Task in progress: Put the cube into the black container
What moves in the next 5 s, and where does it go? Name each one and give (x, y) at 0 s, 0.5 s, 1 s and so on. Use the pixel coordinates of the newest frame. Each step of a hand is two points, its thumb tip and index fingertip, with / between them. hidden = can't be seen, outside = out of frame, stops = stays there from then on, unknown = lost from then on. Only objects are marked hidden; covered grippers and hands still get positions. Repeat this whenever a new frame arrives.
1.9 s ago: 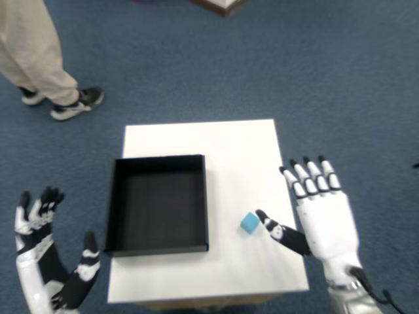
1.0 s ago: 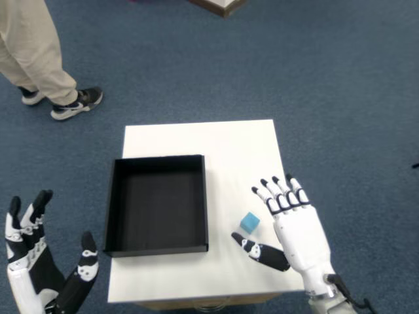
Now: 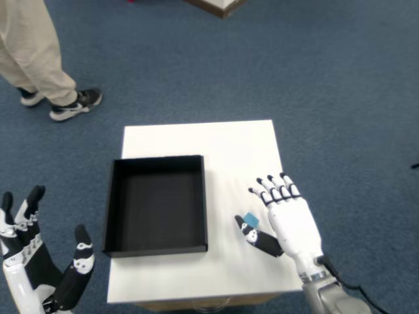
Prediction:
blue cube: (249, 222) (249, 222) (249, 222) (249, 222) (249, 223) (248, 224) (246, 226) (245, 229) stops
left robot hand: (80, 227)/(8, 194) (76, 220)/(2, 187) (79, 220)/(4, 186) (86, 223)/(12, 189) (90, 228)/(17, 191) (86, 237)/(13, 194) (85, 239)/(11, 196) (94, 238)/(19, 199) (99, 239)/(24, 201) (102, 240)/(27, 203) (105, 242)/(30, 204)
right robot hand: (237, 217)/(251, 190) (237, 220)/(251, 194) (240, 224)/(254, 200) (244, 230)/(258, 208) (246, 236)/(261, 214) (242, 237)/(255, 216) (240, 239)/(253, 218) (244, 242)/(256, 228) (246, 244)/(258, 232) (247, 247)/(261, 233) (246, 248)/(263, 232)

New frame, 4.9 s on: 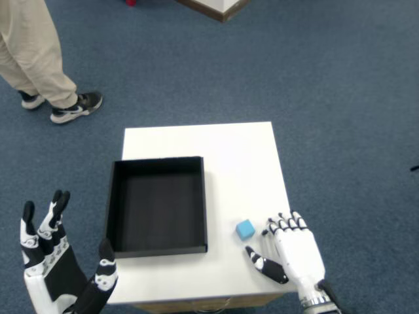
left robot hand: (105, 241)/(29, 204) (104, 243)/(31, 202) (103, 244)/(32, 199) (101, 245)/(33, 197) (101, 254)/(31, 202) (101, 256)/(32, 203) (101, 257)/(33, 203) (102, 260)/(35, 204) (103, 262)/(37, 205) (104, 262)/(39, 204) (105, 261)/(42, 201)
right robot hand: (247, 249)/(264, 234) (242, 245)/(260, 227) (237, 242)/(256, 220) (231, 238)/(251, 214) (230, 243)/(250, 219) (229, 244)/(250, 222) (229, 246)/(249, 225) (229, 248)/(249, 227) (228, 250)/(248, 228) (226, 247)/(246, 224) (223, 241)/(243, 217)

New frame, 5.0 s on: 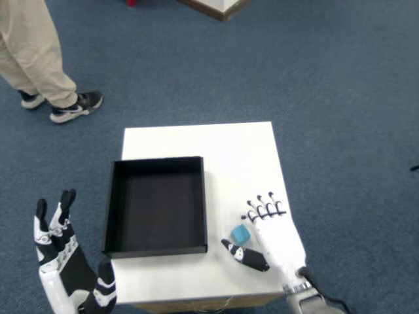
blue cube: (240, 235) (240, 235) (240, 235) (240, 235) (239, 236) (236, 240) (237, 242) (237, 242) (237, 241) (228, 220) (205, 194)
left robot hand: (105, 261)/(42, 201) (106, 267)/(42, 204) (108, 270)/(43, 206) (111, 269)/(48, 206) (114, 270)/(53, 206) (115, 272)/(56, 208) (117, 272)/(57, 209) (120, 269)/(57, 210) (122, 267)/(57, 211) (111, 262)/(43, 207) (104, 255)/(37, 195)
right robot hand: (223, 241)/(243, 217) (227, 247)/(246, 224) (228, 248)/(247, 227) (225, 250)/(246, 228) (223, 251)/(245, 229) (223, 250)/(243, 232) (227, 249)/(244, 235) (228, 248)/(244, 235) (228, 247)/(245, 234) (219, 228)/(238, 214) (196, 203)/(217, 186)

